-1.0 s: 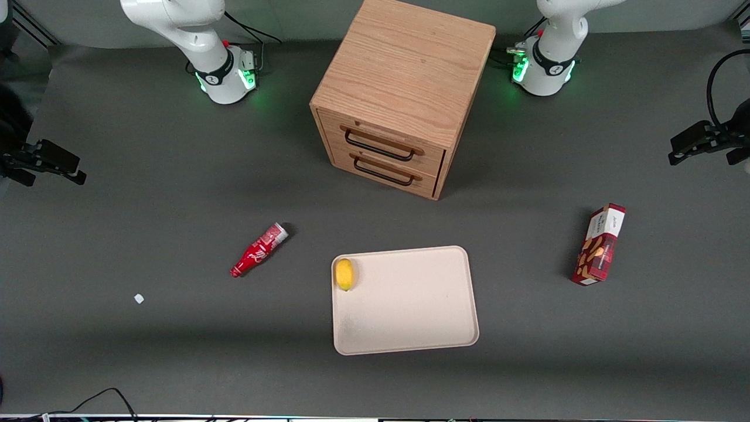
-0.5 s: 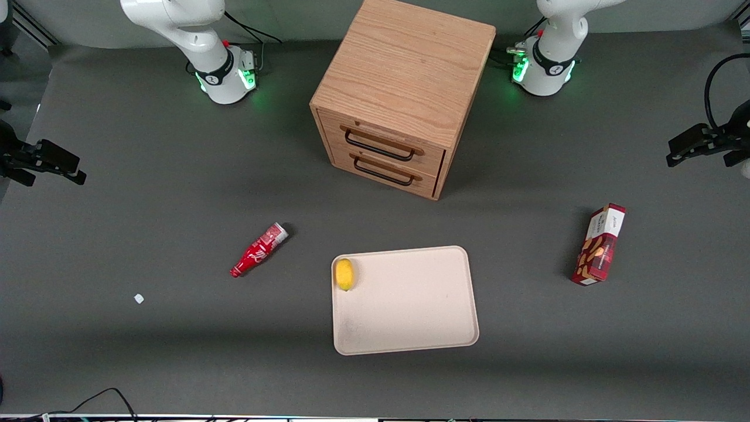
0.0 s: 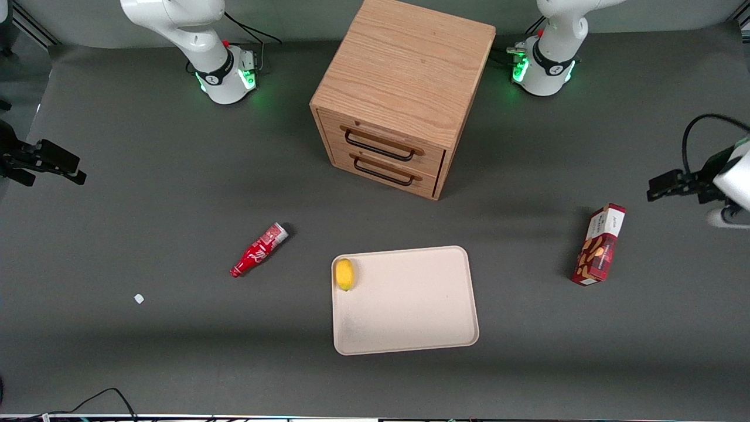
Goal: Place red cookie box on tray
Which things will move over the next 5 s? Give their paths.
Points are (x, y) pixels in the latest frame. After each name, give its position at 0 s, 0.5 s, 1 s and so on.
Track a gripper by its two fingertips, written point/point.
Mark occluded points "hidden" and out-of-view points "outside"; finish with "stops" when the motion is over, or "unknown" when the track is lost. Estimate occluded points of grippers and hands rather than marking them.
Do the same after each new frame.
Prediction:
red cookie box: (599, 244) (599, 244) (599, 244) (599, 244) (599, 244) (598, 244) (601, 246) (611, 250) (571, 267) (493, 287) (464, 289)
gripper: (649, 199)/(696, 201) (610, 226)/(650, 232) (596, 235)/(633, 243) (589, 242)/(624, 251) (590, 242)/(623, 250) (594, 243)/(602, 245) (597, 243)/(603, 245) (611, 251)/(618, 252) (568, 268)/(577, 269) (488, 290)/(495, 290) (460, 290)/(466, 289)

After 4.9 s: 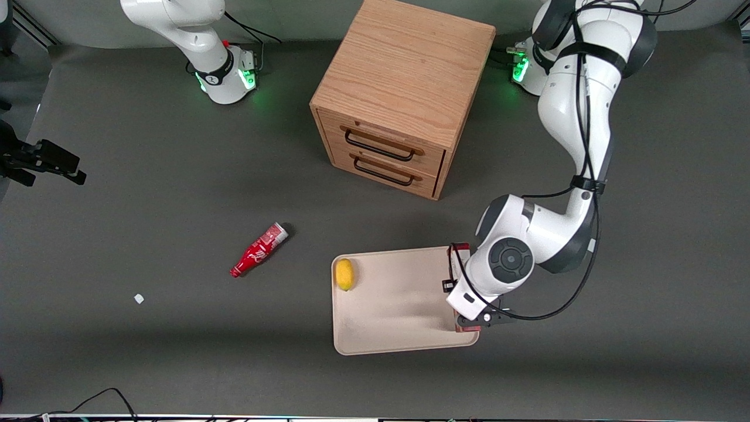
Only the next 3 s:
gripper: (460, 289)/(467, 289) (460, 292)/(467, 291) (459, 294)/(466, 293) (449, 300)/(481, 297) (489, 306)/(526, 298) (592, 249)/(634, 242) (669, 195)/(716, 190)

